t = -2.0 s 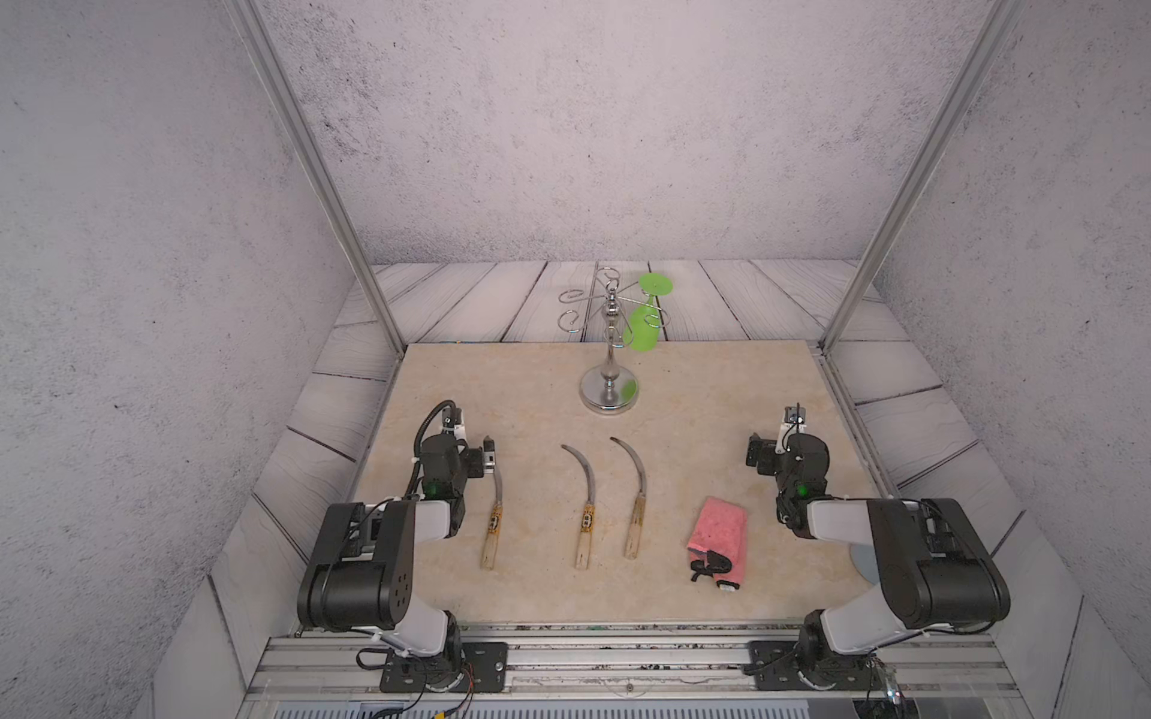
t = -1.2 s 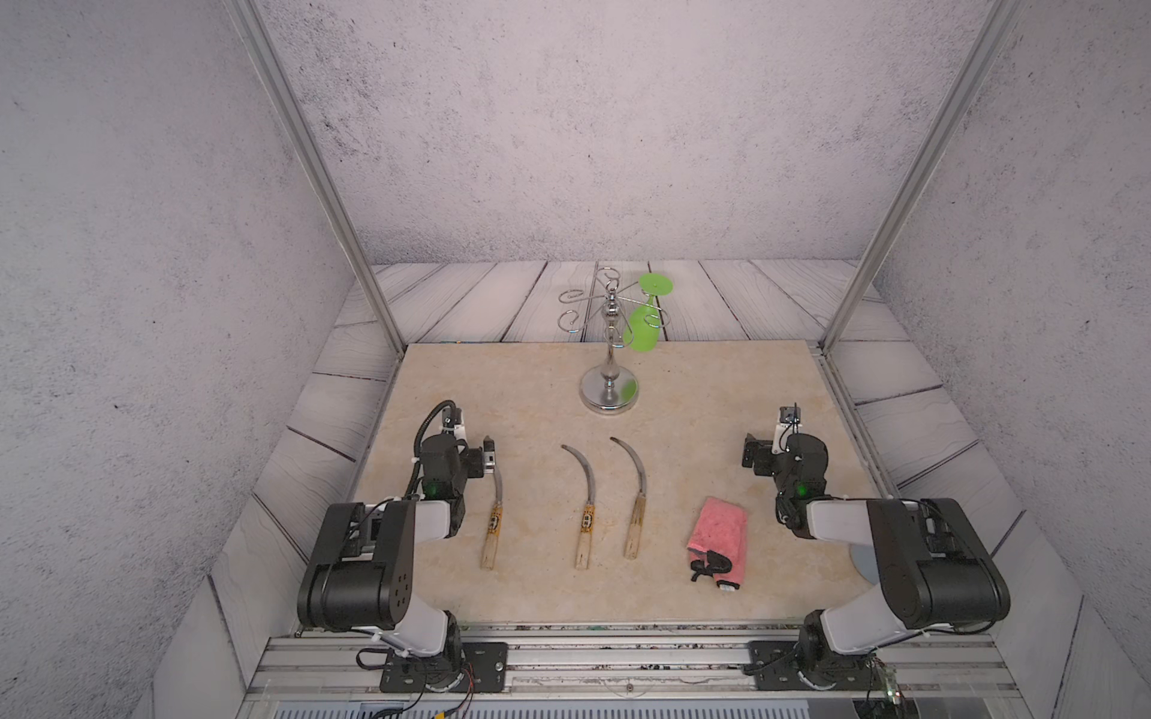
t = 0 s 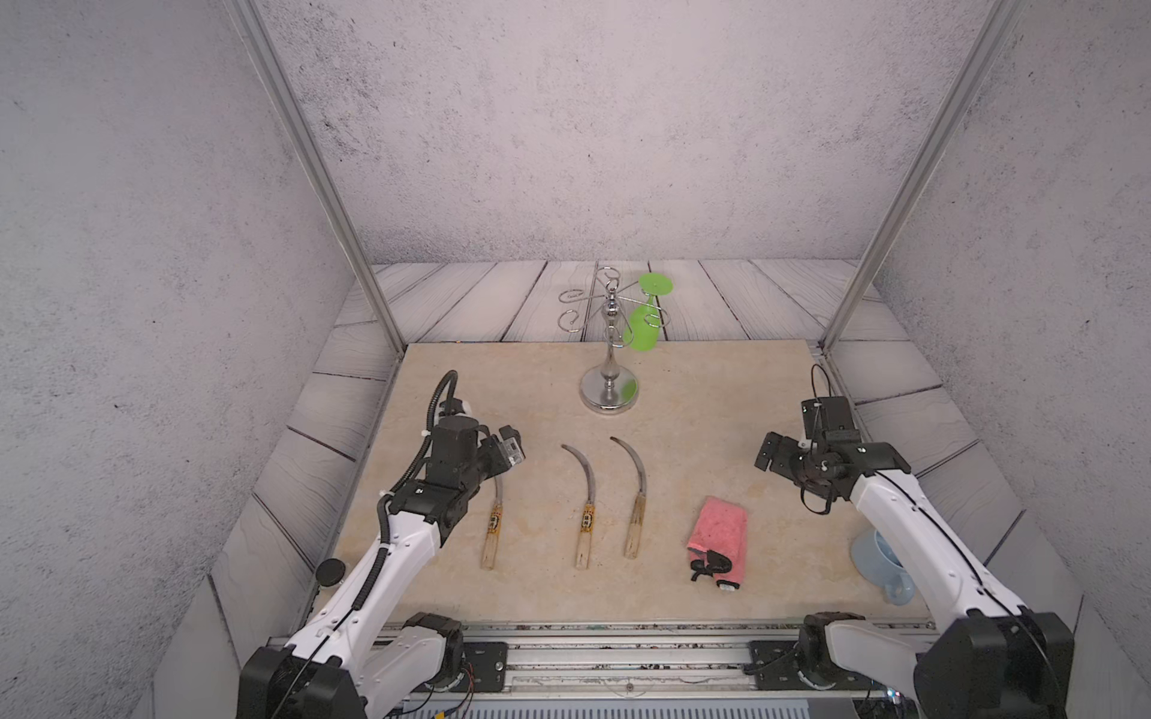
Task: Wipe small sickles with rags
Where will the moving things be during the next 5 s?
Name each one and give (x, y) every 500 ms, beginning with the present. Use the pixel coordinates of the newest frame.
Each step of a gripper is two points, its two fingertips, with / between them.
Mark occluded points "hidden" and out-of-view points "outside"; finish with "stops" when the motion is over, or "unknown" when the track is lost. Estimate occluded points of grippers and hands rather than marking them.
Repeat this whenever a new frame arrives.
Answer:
small sickle with wooden handle: (635, 496) (635, 496) (635, 496) (635, 496) (635, 496) (635, 496) (635, 496) (650, 497) (667, 498) (685, 501) (681, 500)
pink rag with black trim: (718, 541) (718, 541) (718, 541) (718, 542) (723, 526) (732, 505) (745, 504) (747, 503) (748, 502) (733, 508) (720, 503)
robot's left gripper: (474, 454)/(516, 436) (491, 483)/(536, 472) (500, 502)/(545, 494) (525, 516)/(572, 517) (574, 526)/(599, 533) (604, 536)/(634, 550) (613, 545)/(639, 559) (624, 545)/(642, 556) (635, 544)/(645, 551) (651, 533)/(663, 543) (640, 536)/(657, 549)
robot's right gripper: (761, 456)/(807, 478) (734, 514)/(783, 534) (715, 530)/(758, 546) (712, 536)/(741, 549) (720, 528)/(724, 530) (732, 497)/(737, 499) (746, 495)/(751, 497) (749, 495)/(754, 497) (751, 495)/(756, 496) (731, 501)/(735, 503) (719, 495)/(723, 497)

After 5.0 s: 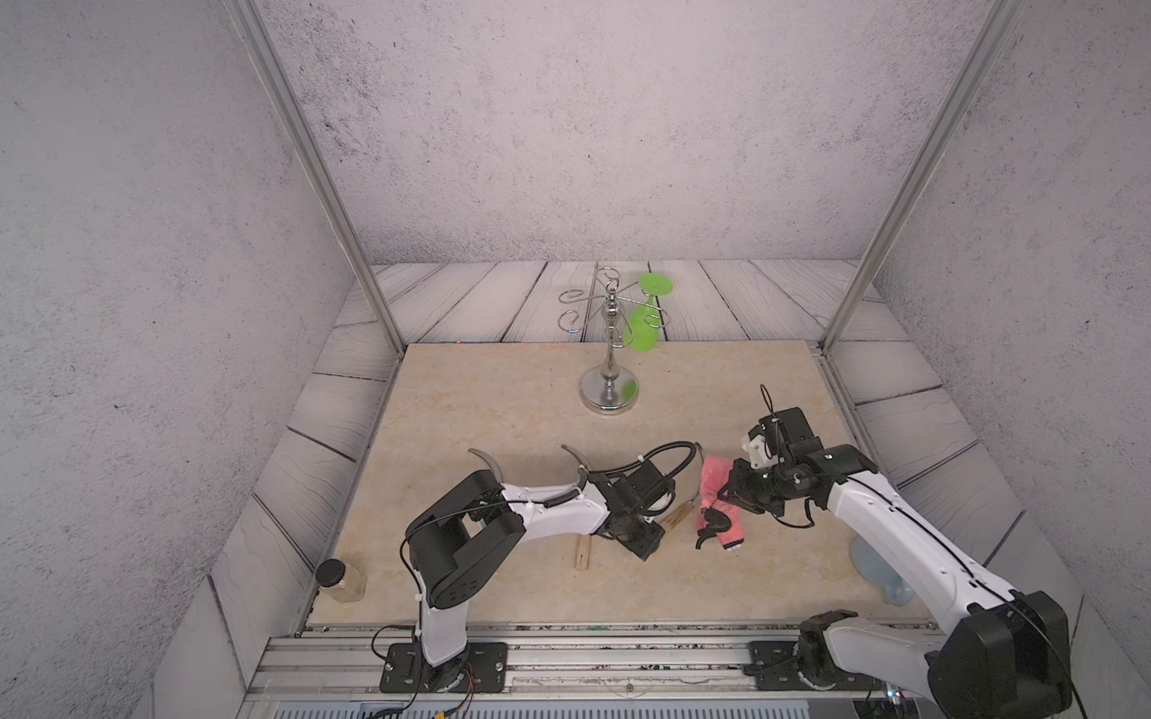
small sickle with wooden handle: (682, 500) (678, 498) (677, 498) (676, 498) (677, 498) (678, 496) (678, 496) (676, 494) (669, 482) (664, 482) (660, 479)
pink rag with black trim: (721, 503) (705, 500) (696, 500) (689, 503) (682, 509) (682, 512) (691, 507) (694, 510) (685, 534) (673, 518) (671, 513)
robot's left gripper: (639, 536)/(656, 549) (646, 539)/(655, 546) (648, 538)/(657, 544) (648, 537)/(657, 544) (649, 540)/(658, 545) (651, 541)/(660, 546) (658, 533)/(667, 538) (653, 534)/(662, 540) (645, 521)/(655, 525) stops
robot's right gripper: (720, 495)/(724, 497) (703, 493)/(707, 495) (687, 493)/(691, 495) (679, 497)/(683, 499) (664, 507)/(668, 509) (666, 511)/(670, 513) (689, 498)/(694, 499) (687, 506)/(692, 507) (679, 528)/(684, 529) (659, 511)/(663, 512) (659, 509)/(663, 509)

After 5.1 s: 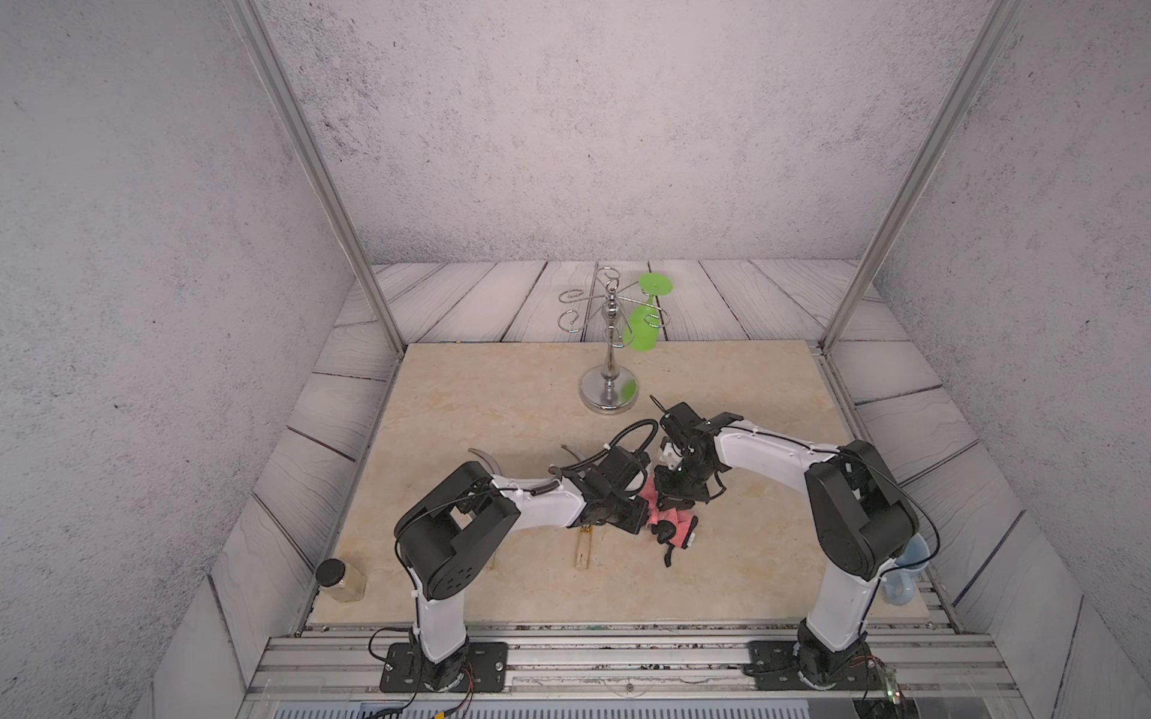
pink rag with black trim: (671, 512) (682, 491) (687, 487) (667, 496) (665, 493) (674, 482) (692, 474) (718, 473) (724, 461) (702, 429) (693, 424)
robot's right gripper: (660, 509)/(664, 509) (679, 488)/(683, 489) (686, 469)/(690, 470) (655, 493)/(659, 495) (654, 492)/(658, 492) (682, 474)/(686, 475) (685, 454)/(689, 455) (719, 473)/(723, 474) (727, 457)/(732, 459) (698, 417)/(701, 419) (685, 416)/(689, 418)

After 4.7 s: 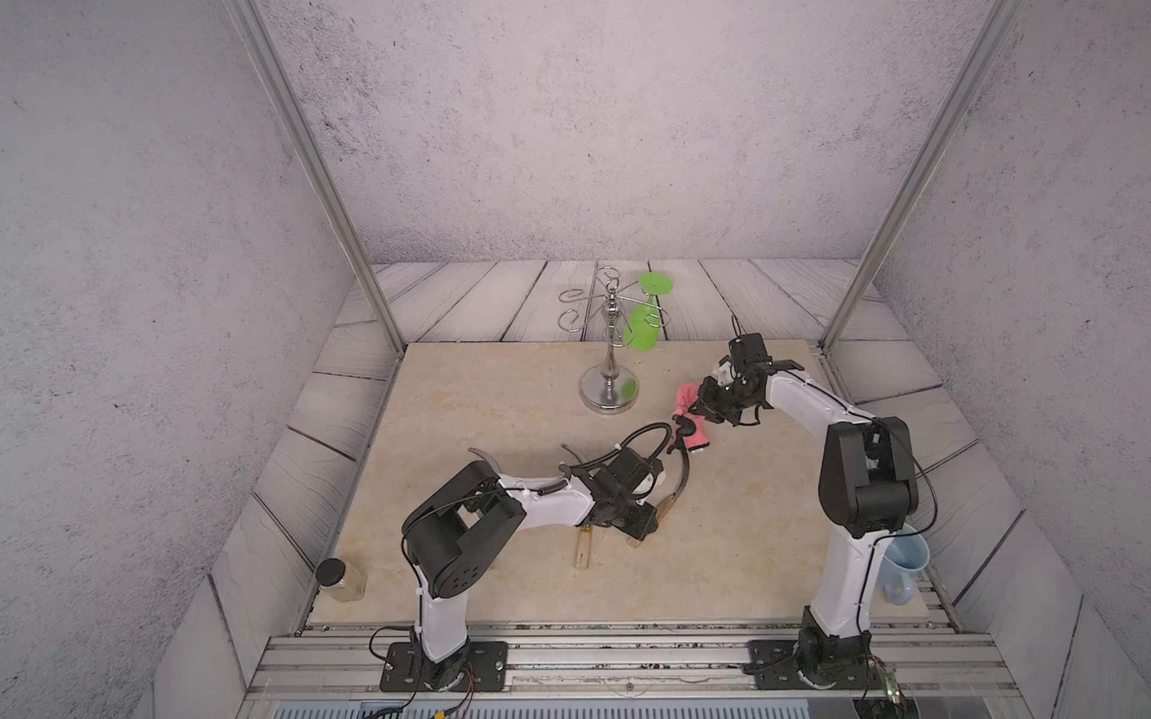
pink rag with black trim: (692, 417) (694, 431) (693, 436) (691, 445) (688, 462) (686, 459) (684, 442) (683, 434) (683, 438) (683, 441) (687, 451)
robot's right gripper: (689, 411)/(692, 413) (688, 424)/(692, 426) (683, 437)/(687, 438) (684, 449)/(689, 449) (684, 468)/(688, 469) (678, 486)/(683, 487) (695, 434)/(700, 436) (676, 430)/(680, 431) (678, 438)/(682, 439) (680, 443)/(684, 444) (685, 457)/(690, 458)

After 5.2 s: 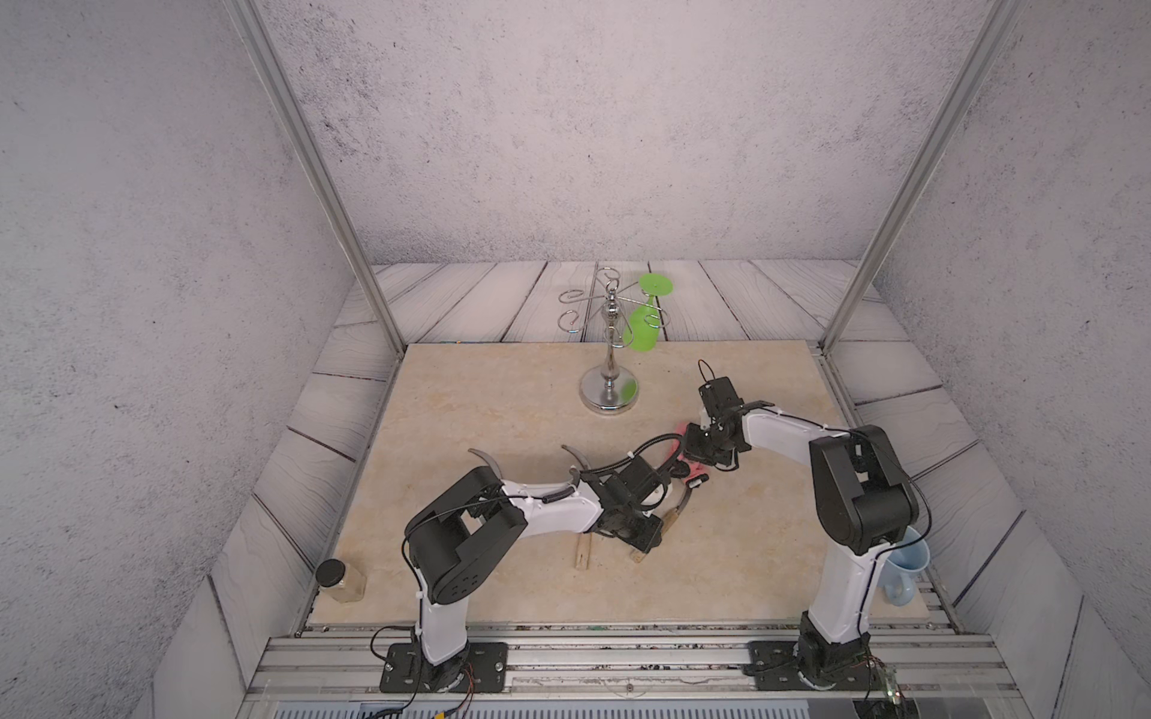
small sickle with wooden handle: (674, 502) (674, 503) (674, 505) (673, 503) (671, 498) (666, 492) (664, 491) (658, 468) (652, 453) (663, 443) (670, 436)
pink rag with black trim: (689, 457) (684, 476) (688, 494) (712, 475) (735, 481) (740, 491) (733, 492) (712, 474) (697, 450) (687, 436) (682, 429)
robot's left gripper: (649, 537)/(658, 542) (649, 537)/(658, 542) (651, 540)/(660, 545) (649, 536)/(657, 541) (643, 528)/(658, 536) (650, 517)/(662, 523) (653, 515)/(662, 520) (642, 492)/(652, 494) (647, 483)/(655, 485) (661, 466)/(667, 468) (671, 462)/(677, 462)
robot's right gripper: (686, 461)/(690, 463) (682, 481)/(687, 483) (680, 497)/(685, 499) (702, 480)/(708, 482) (743, 468)/(750, 471) (740, 483)/(747, 485) (734, 485)/(739, 487) (716, 469)/(720, 470) (698, 445)/(700, 447) (691, 435)/(692, 437) (686, 425)/(687, 427)

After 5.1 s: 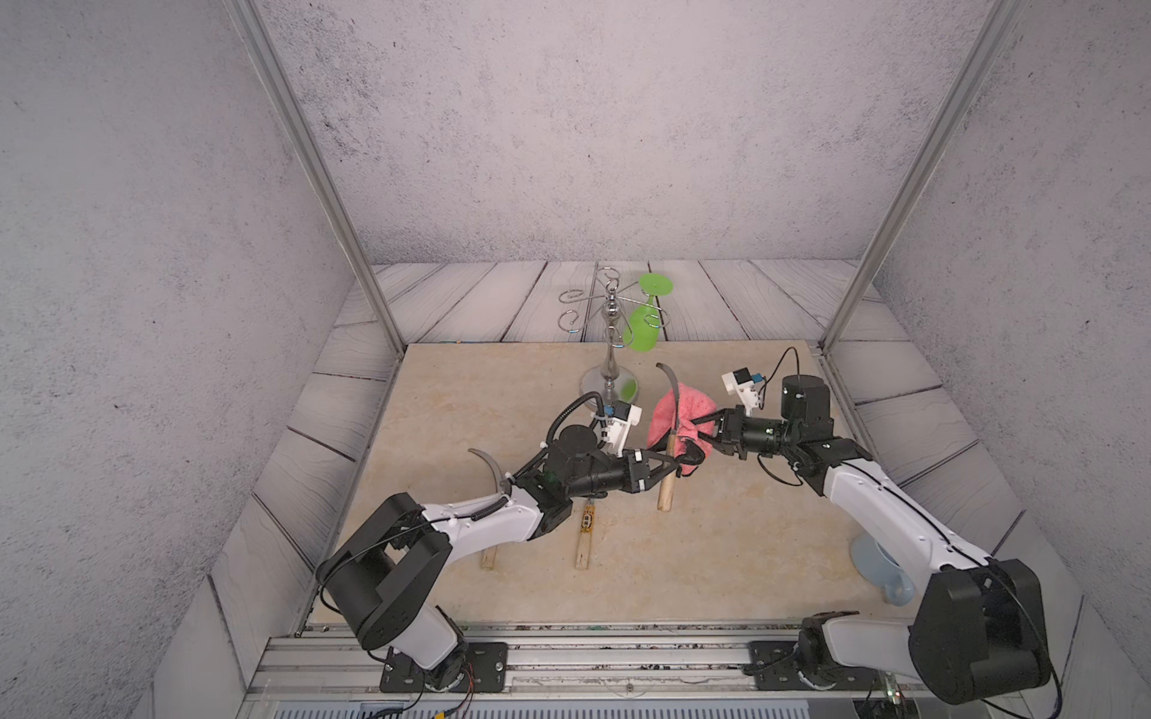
small sickle with wooden handle: (671, 435) (664, 440) (664, 421) (637, 421) (622, 425) (616, 429) (611, 430) (605, 431) (599, 432) stops
pink rag with black trim: (682, 428) (676, 457) (673, 494) (680, 494) (693, 499) stops
robot's left gripper: (672, 462)/(678, 462) (670, 467)/(677, 468) (669, 448)/(675, 449) (642, 451)/(648, 453) (625, 454)/(632, 455) (622, 457)/(628, 458) (610, 458)/(617, 459) (606, 460)/(612, 461) stops
robot's right gripper: (684, 427)/(685, 429) (673, 455)/(675, 456) (674, 490)/(675, 491) (676, 488)/(680, 490) (695, 490)/(720, 495) (702, 478)/(739, 478) (682, 494)/(719, 493) (682, 500)/(718, 499) (684, 476)/(723, 472) (673, 505)/(710, 501) (693, 504)/(701, 504)

